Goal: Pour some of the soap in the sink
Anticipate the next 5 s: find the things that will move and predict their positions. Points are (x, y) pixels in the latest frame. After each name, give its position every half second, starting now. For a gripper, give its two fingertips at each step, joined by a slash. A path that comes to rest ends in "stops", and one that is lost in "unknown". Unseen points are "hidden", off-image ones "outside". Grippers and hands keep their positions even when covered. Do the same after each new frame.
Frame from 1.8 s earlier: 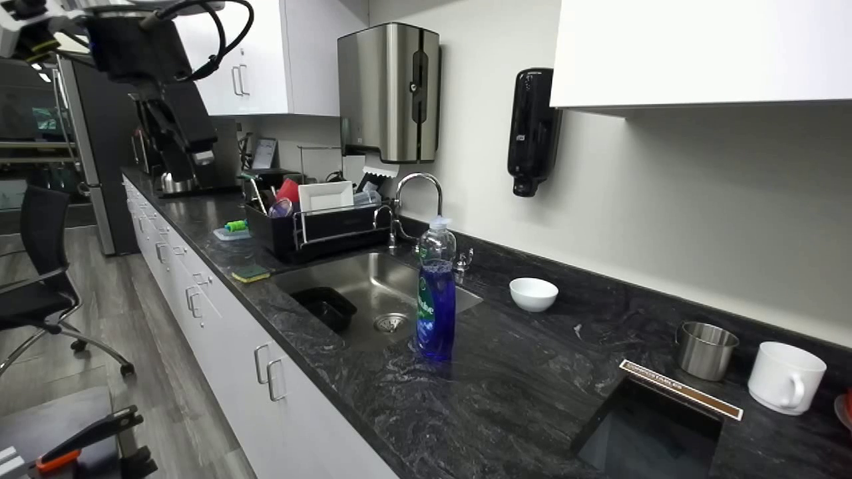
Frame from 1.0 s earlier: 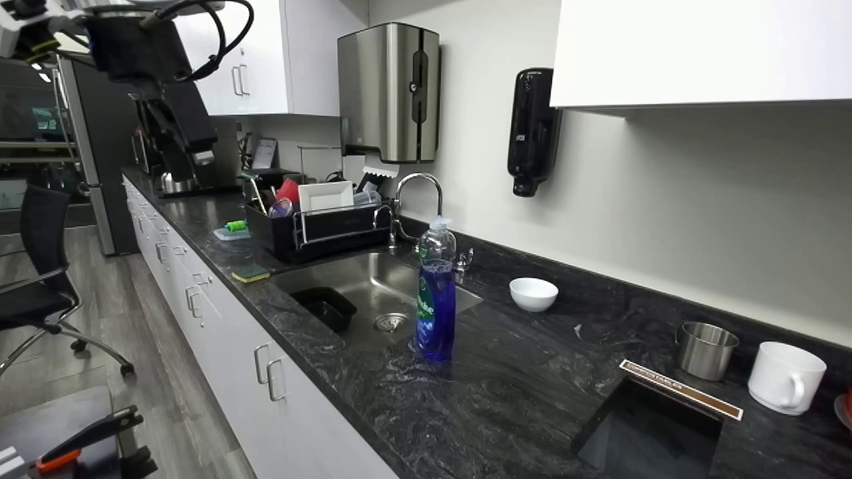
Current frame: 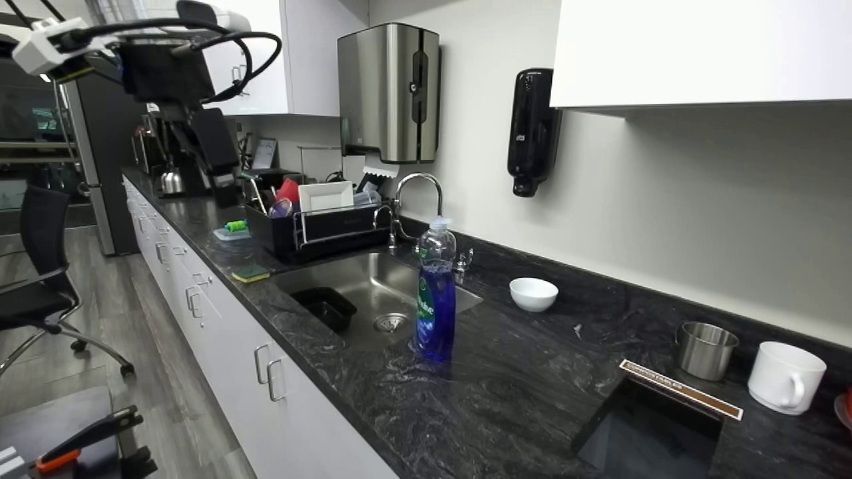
gripper: (229, 206)/(199, 196) (275, 235)/(239, 220) (305, 248)/(261, 226) (345, 258)/(298, 232) (376, 258)/(327, 228) (379, 265)/(326, 232) (383, 268)/(332, 232) (386, 267)/(333, 233) (403, 283)/(349, 258) (419, 284)/(365, 268) (431, 284)/(377, 274)

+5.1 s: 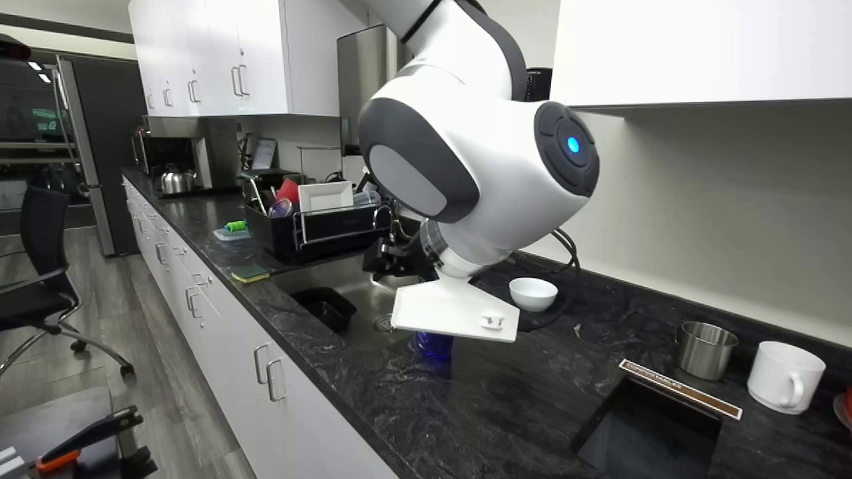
gripper: (432, 285)/(379, 275) (442, 285)/(393, 279) (449, 281)/(402, 279) (449, 281)/(402, 278) (449, 281)/(402, 278) (457, 294)/(408, 295) (458, 314)/(410, 326) (468, 277)/(425, 292) (469, 306)/(425, 317) (473, 311)/(428, 318) (460, 298)/(417, 304)

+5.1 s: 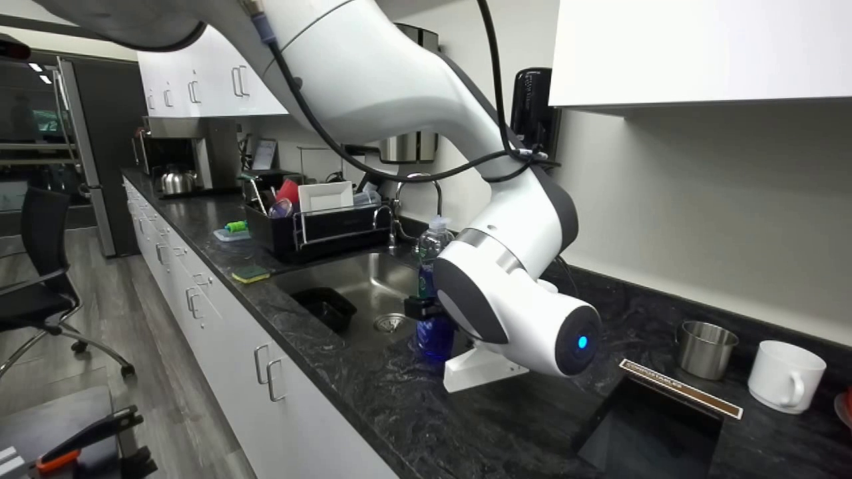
gripper: (455, 295)/(413, 301) (446, 292)/(405, 297) (434, 290)/(405, 295) (430, 292)/(412, 295) (438, 291)/(422, 294) (448, 291)/(432, 295) (453, 293)/(438, 298) (444, 293)/(429, 298) (426, 295)/(410, 301) stops

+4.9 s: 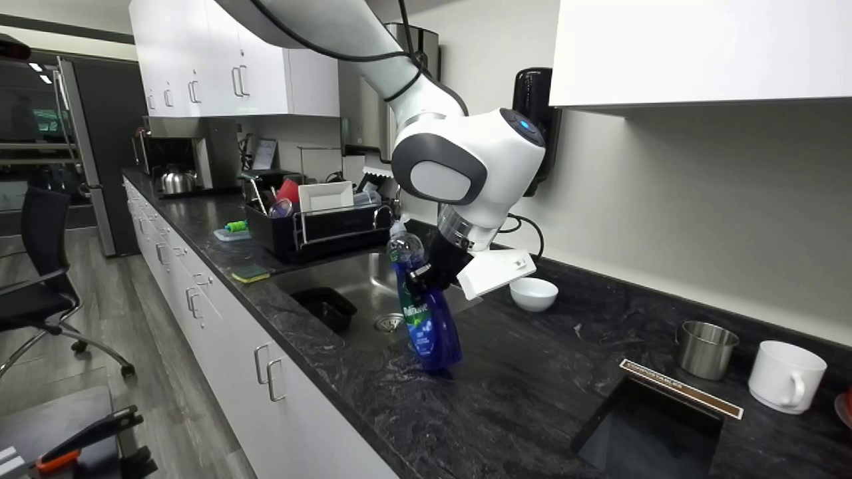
blue dish soap bottle: (423, 302) (426, 309) (428, 319) (432, 351) stops
gripper: (431, 297)/(416, 303) (430, 298)/(415, 303) (434, 312)/(419, 317) (433, 338)/(418, 344) (434, 338)/(419, 344) (434, 338)/(419, 344) (434, 338)/(420, 344) (435, 338)/(420, 344) (436, 339)/(417, 346) (437, 338)/(402, 350) (431, 334)/(397, 346)

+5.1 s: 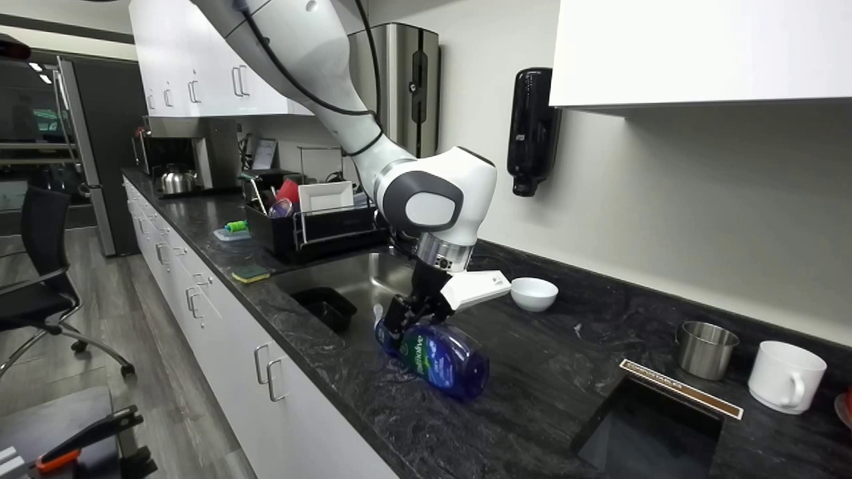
blue dish soap bottle: (434, 355) (434, 355) (434, 355) (434, 355) (434, 355) (437, 354) (442, 353) (442, 342) (436, 333) (432, 325) (428, 317)
gripper: (430, 333)/(396, 346) (427, 331)/(393, 343) (423, 330)/(389, 342) (414, 332)/(382, 343) (413, 332)/(381, 343) (408, 336)/(386, 343) (413, 331)/(393, 338) (421, 310)/(399, 317) (417, 300)/(394, 306) (417, 287)/(393, 293) (418, 273)/(394, 279)

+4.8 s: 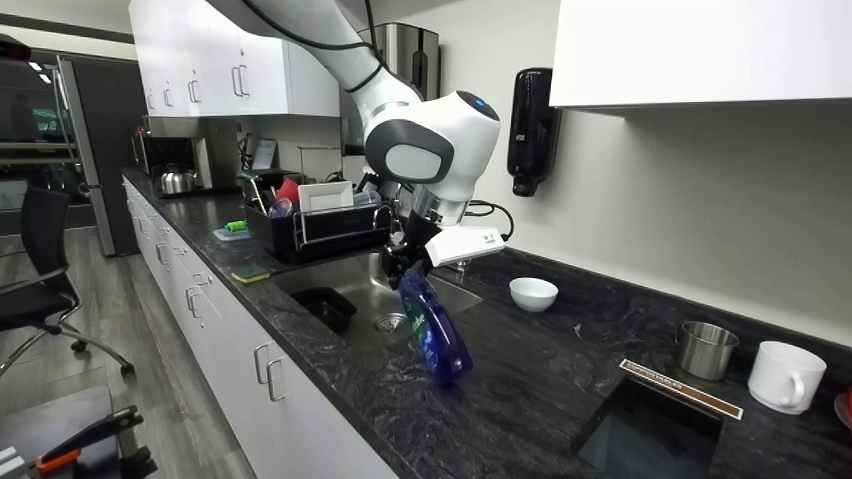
gripper: (418, 279)/(394, 285) (416, 267)/(392, 274) (425, 265)/(399, 271) (430, 265)/(403, 271) (438, 268)/(409, 274) (444, 272)/(414, 277) stops

